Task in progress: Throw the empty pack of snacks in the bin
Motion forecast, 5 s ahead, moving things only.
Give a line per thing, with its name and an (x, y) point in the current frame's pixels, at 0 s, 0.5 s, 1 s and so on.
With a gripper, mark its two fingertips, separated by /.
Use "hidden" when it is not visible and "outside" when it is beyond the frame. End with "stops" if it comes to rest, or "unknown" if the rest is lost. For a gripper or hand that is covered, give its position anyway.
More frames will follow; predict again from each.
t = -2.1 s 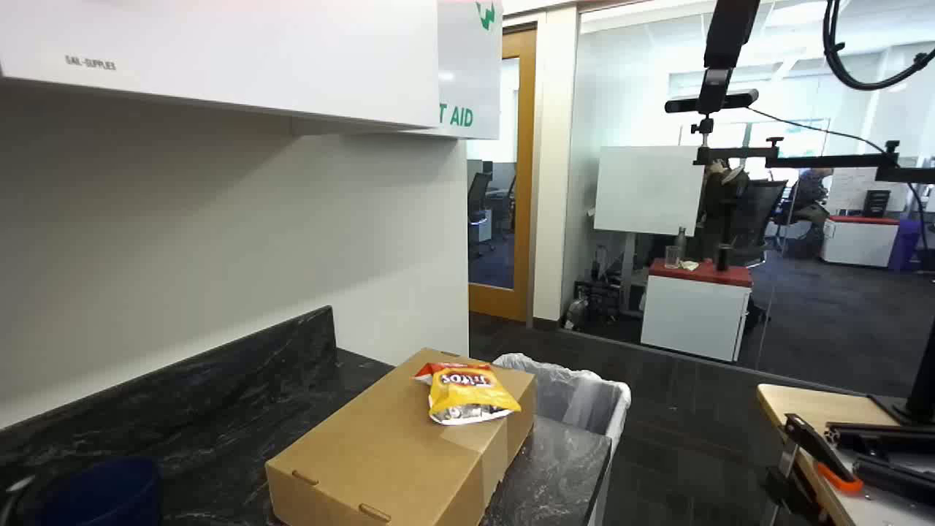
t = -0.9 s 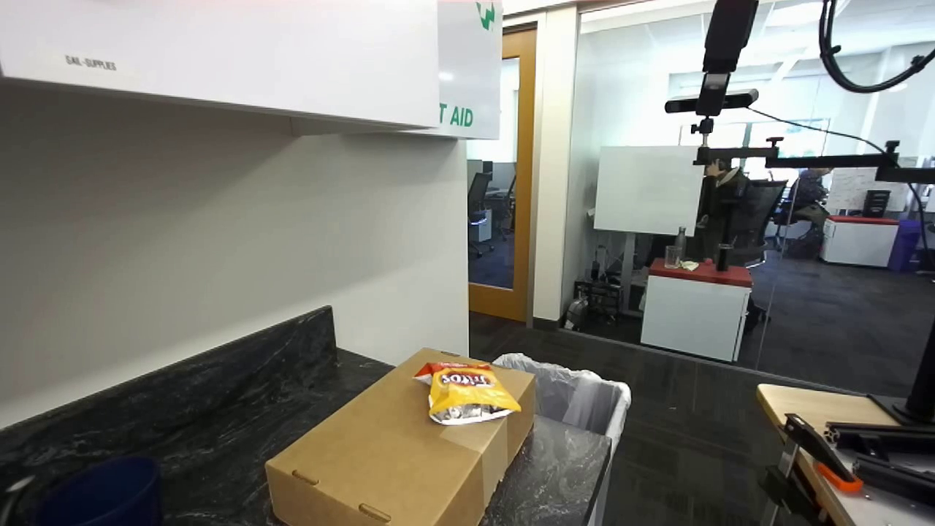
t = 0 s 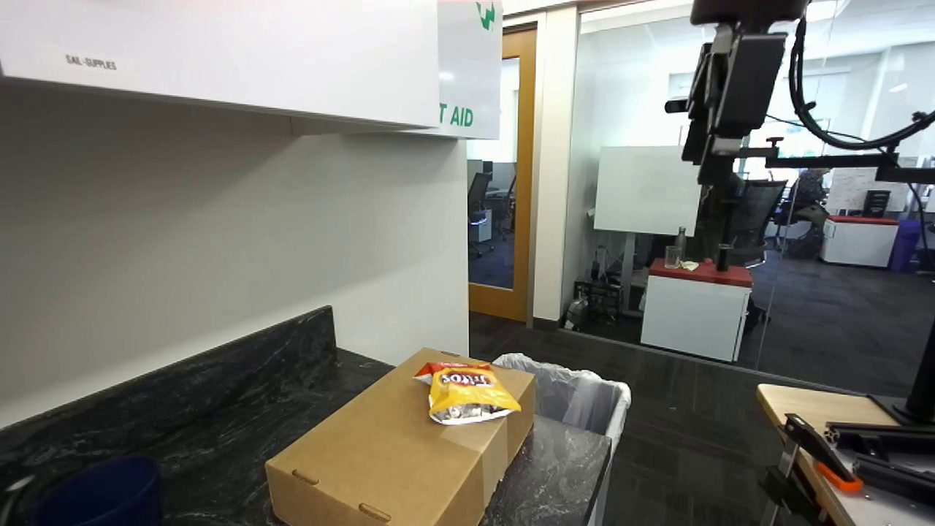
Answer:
yellow Fritos snack bag: (467, 393) (467, 393) (467, 393) (467, 393) (467, 393) (467, 393) (467, 393) (467, 393) (465, 388) (454, 382) (451, 381)
gripper: (690, 161)/(708, 182) (676, 221)/(696, 259) (603, 296)/(591, 359) (554, 278)/(523, 326) (528, 299)/(495, 344) (511, 322)/(478, 364) (496, 348)/(465, 390) (491, 361)/(464, 402) (486, 380)/(467, 415) (478, 393)/(471, 407) (444, 391)/(443, 392)

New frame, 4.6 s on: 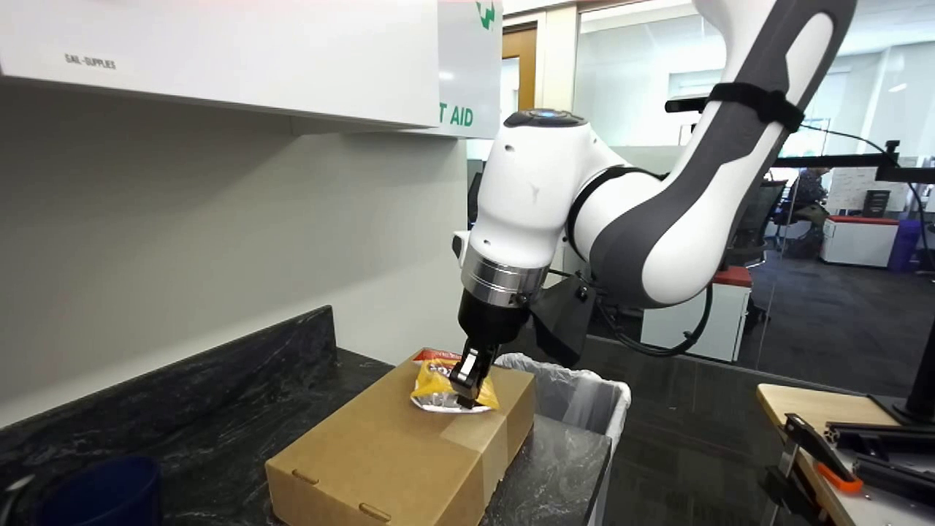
gripper: (470, 396)/(464, 405) (443, 390)/(441, 392) (455, 382)/(447, 396) (475, 356)/(453, 395) (489, 358)/(465, 409) (476, 378)/(456, 424) (461, 396)/(453, 415) (454, 401)/(453, 403) (441, 393)/(440, 396) (428, 357)/(423, 366) (457, 323)/(435, 367)

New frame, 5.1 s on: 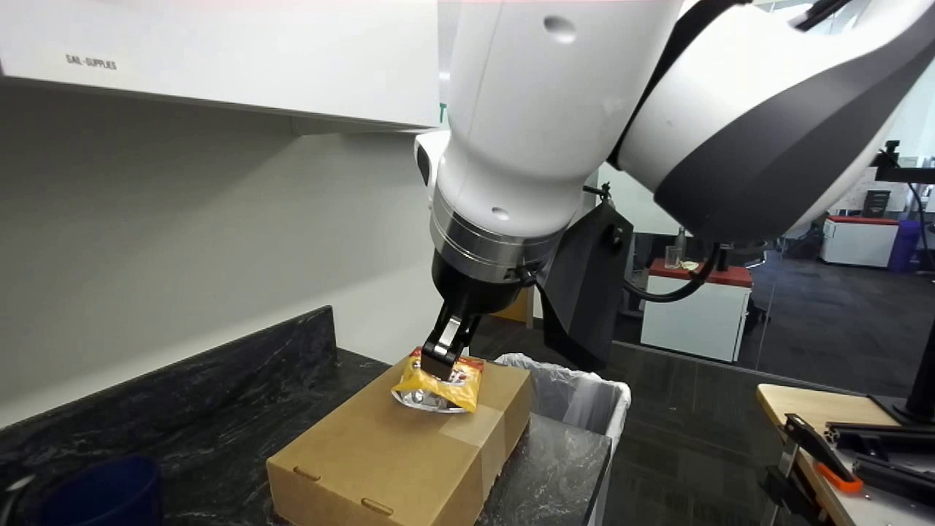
yellow Fritos snack bag: (440, 381) (437, 380) (437, 380) (440, 381) (439, 380) (438, 376) (437, 369) (432, 366) (432, 366) (449, 350) (488, 308)
gripper: (463, 319)/(440, 366) (495, 330)/(471, 388) (480, 367)/(460, 428) (441, 352)/(423, 414) (448, 352)/(433, 412) (437, 351)/(426, 393) (429, 365)/(426, 377) (426, 371)/(425, 371) (418, 359)/(417, 360) (448, 310)/(447, 310) (481, 270)/(480, 271)

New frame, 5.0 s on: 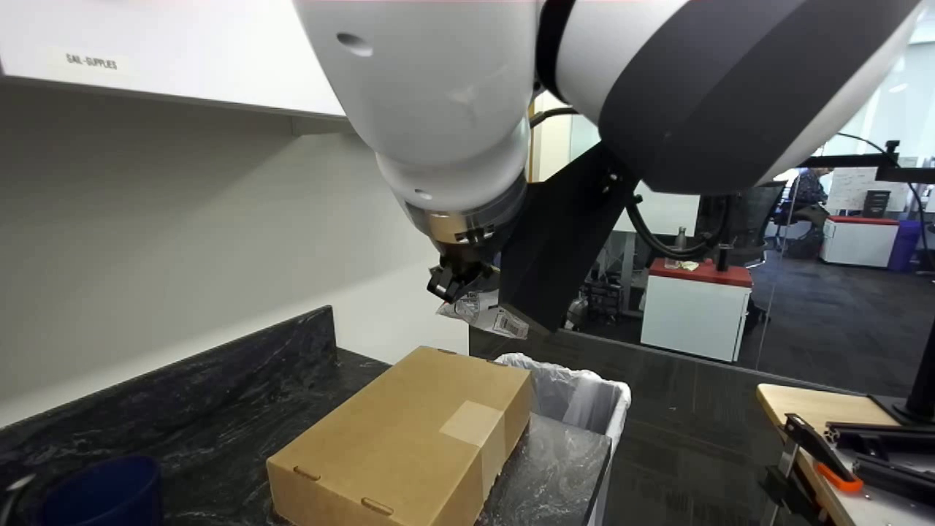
yellow Fritos snack bag: (488, 308) (500, 312) (522, 286) (543, 258) (555, 242) (565, 234) (585, 240) (593, 256) stops
gripper: (481, 270)/(480, 271) (497, 274)/(497, 275) (515, 244)/(515, 245) (547, 220)/(547, 220) (565, 205)/(564, 205) (572, 201)/(572, 202) (594, 206)/(594, 207) (599, 228)/(598, 228) stops

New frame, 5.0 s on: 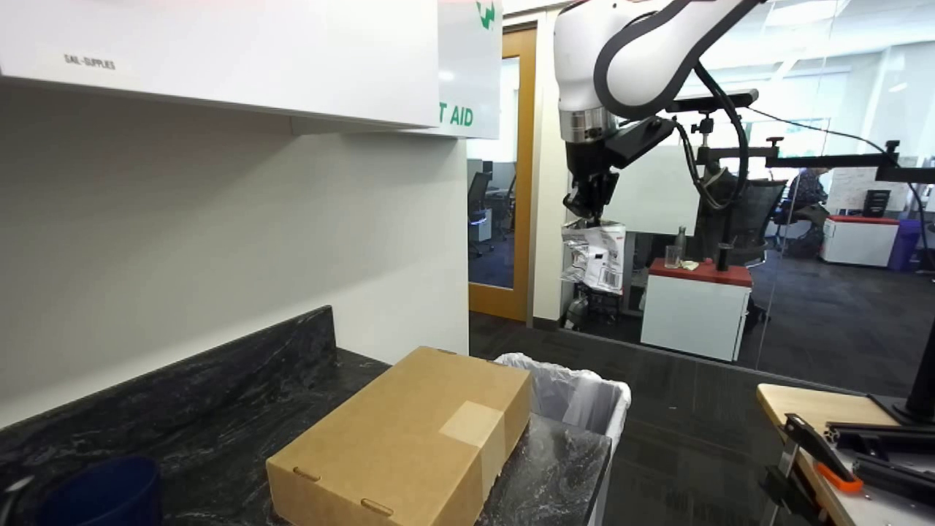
gripper: (594, 230)/(593, 230) (539, 201)/(532, 206) (518, 187)/(501, 202) (512, 184)/(488, 209) (540, 171)/(514, 198) (539, 172)/(513, 200) (539, 172)/(513, 200) (539, 172)/(513, 200) (539, 173)/(513, 200) (533, 171)/(501, 199) (610, 141)/(573, 178)

